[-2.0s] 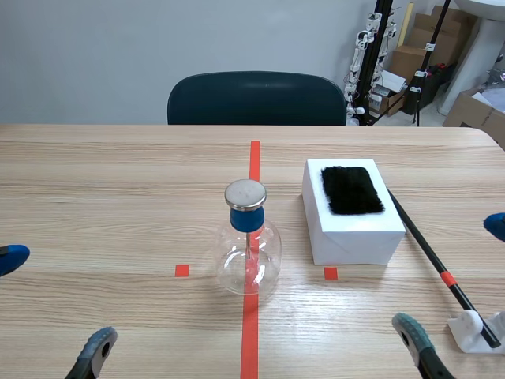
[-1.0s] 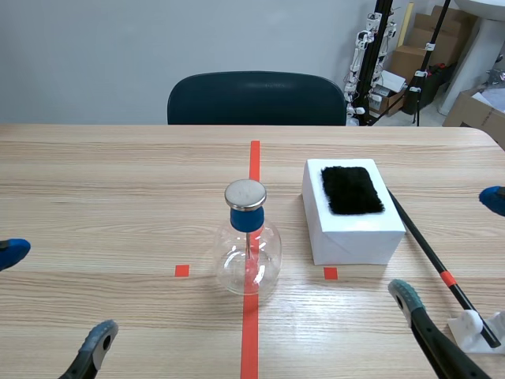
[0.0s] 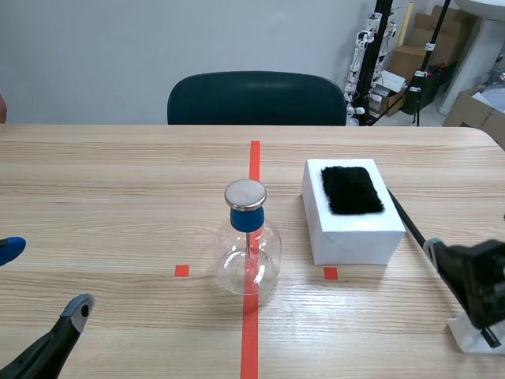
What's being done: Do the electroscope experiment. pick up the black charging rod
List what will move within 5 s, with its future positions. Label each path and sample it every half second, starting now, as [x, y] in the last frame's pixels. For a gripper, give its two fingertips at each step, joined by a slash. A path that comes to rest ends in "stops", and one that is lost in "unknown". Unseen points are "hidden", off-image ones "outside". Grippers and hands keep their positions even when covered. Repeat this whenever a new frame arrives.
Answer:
robot's left gripper: [25, 251]/[86, 300] [40, 238]/[94, 276] [55, 237]/[104, 278] [77, 244]/[118, 299] [79, 246]/[117, 301] [96, 261]/[126, 326] stops
robot's right gripper: [431, 256]/[502, 227] [460, 207]/outside [458, 251]/outside [435, 260]/[503, 265] [429, 265]/[496, 274] [415, 265]/[480, 269] [406, 279]/[468, 283] [411, 280]/[474, 281] [419, 281]/[483, 281] [411, 281]/[473, 282] [408, 284]/[466, 286]

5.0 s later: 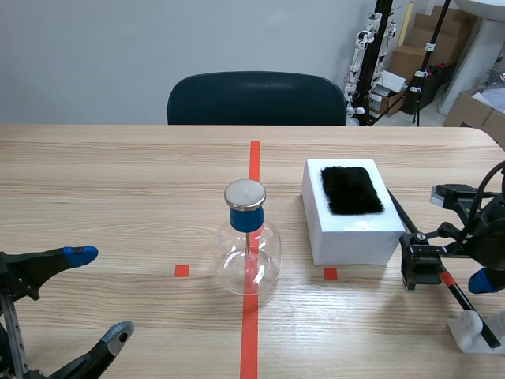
black charging rod with red band: [442, 268] [442, 268] [441, 268] [437, 268] [434, 268] [445, 268] [451, 271] [460, 257] [467, 173] [461, 88] [440, 49]
robot's right gripper: [408, 284]/[466, 286] [408, 284]/[465, 287] [413, 282]/[455, 285] [425, 283]/[443, 284] [431, 283]/[438, 284] [440, 282]/[447, 283] [447, 286]/[455, 286] [459, 282]/[468, 282] outside outside outside

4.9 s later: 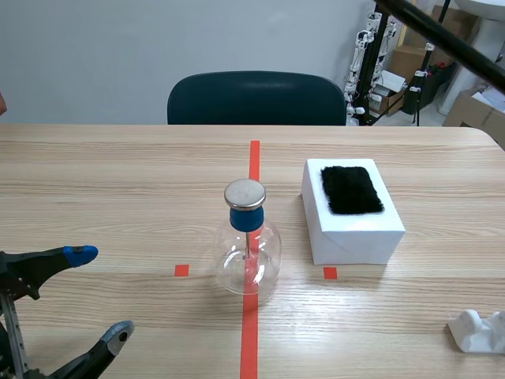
black charging rod with red band: [442, 38] [435, 94] [428, 149] [418, 175] [409, 193] [399, 212] stops

